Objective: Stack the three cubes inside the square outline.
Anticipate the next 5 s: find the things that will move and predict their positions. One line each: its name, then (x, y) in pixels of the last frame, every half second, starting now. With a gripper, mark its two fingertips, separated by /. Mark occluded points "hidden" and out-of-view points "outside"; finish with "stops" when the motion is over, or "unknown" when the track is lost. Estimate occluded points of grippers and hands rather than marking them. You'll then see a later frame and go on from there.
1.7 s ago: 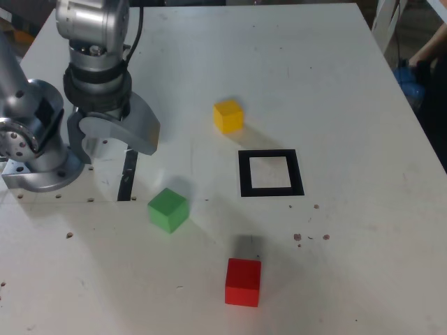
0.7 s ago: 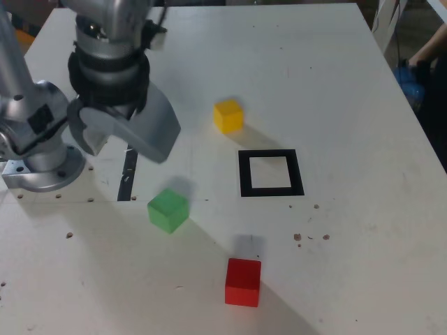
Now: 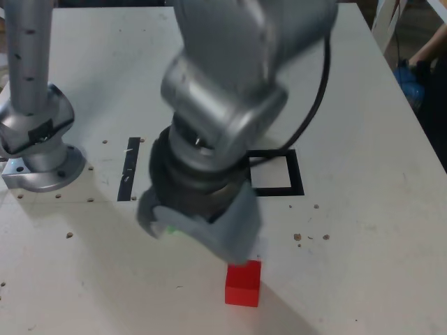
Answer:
red cube: (243, 283) (243, 283) (243, 283) (241, 281) (238, 279) (235, 277) (239, 215) (249, 153) (253, 147) (257, 155) (263, 160)
gripper: (239, 257)/(170, 220) (292, 298)/(207, 261) (273, 293)/(200, 267) (279, 299)/(215, 280) (263, 294)/(214, 280) (252, 293)/(223, 285) (253, 224)/(228, 217) (258, 144)/(235, 140) (266, 161)/(244, 159) (270, 164)/(250, 162) (285, 169)/(251, 165)

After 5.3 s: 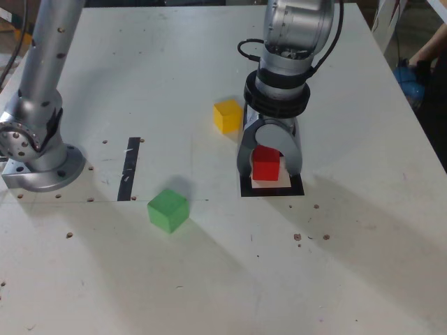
yellow cube: (228, 117) (228, 117) (228, 117) (228, 117) (228, 116) (224, 107) (227, 98) (260, 131) (265, 141) stops
gripper: (303, 176)/(251, 168) (286, 126)/(226, 121) (256, 90)/(203, 92) (250, 112)/(212, 114) (235, 119)/(211, 120) (230, 120)/(216, 121) (236, 98)/(220, 97) (269, 138)/(252, 135) (276, 148)/(255, 144) (288, 154)/(256, 147) (312, 154)/(250, 142)

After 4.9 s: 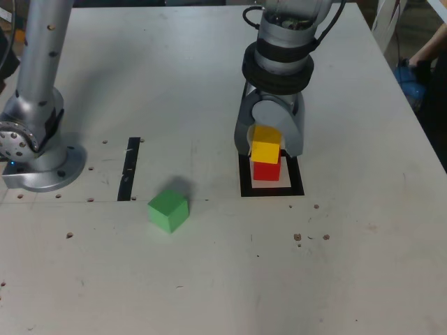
green cube: (168, 210) (168, 210) (168, 210) (168, 210) (168, 210) (175, 181) (184, 144) (220, 118) (265, 112) (264, 116) (262, 121)
gripper: (312, 157)/(251, 143) (308, 131)/(238, 121) (196, 189)/(138, 151) (188, 229)/(145, 197) (173, 220)/(155, 207) (160, 214)/(151, 207) (175, 174)/(165, 167) (237, 120)/(226, 116) (259, 120)/(248, 116) (267, 128)/(255, 124) (283, 136)/(252, 127)

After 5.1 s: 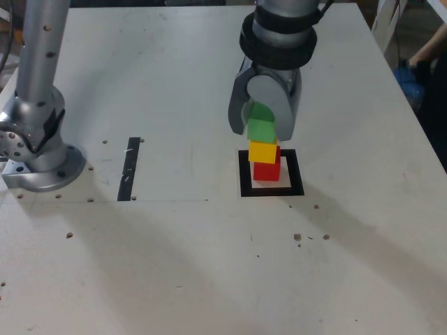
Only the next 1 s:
gripper: (286, 139)/(252, 128) (312, 146)/(248, 127) (246, 106)/(179, 88)

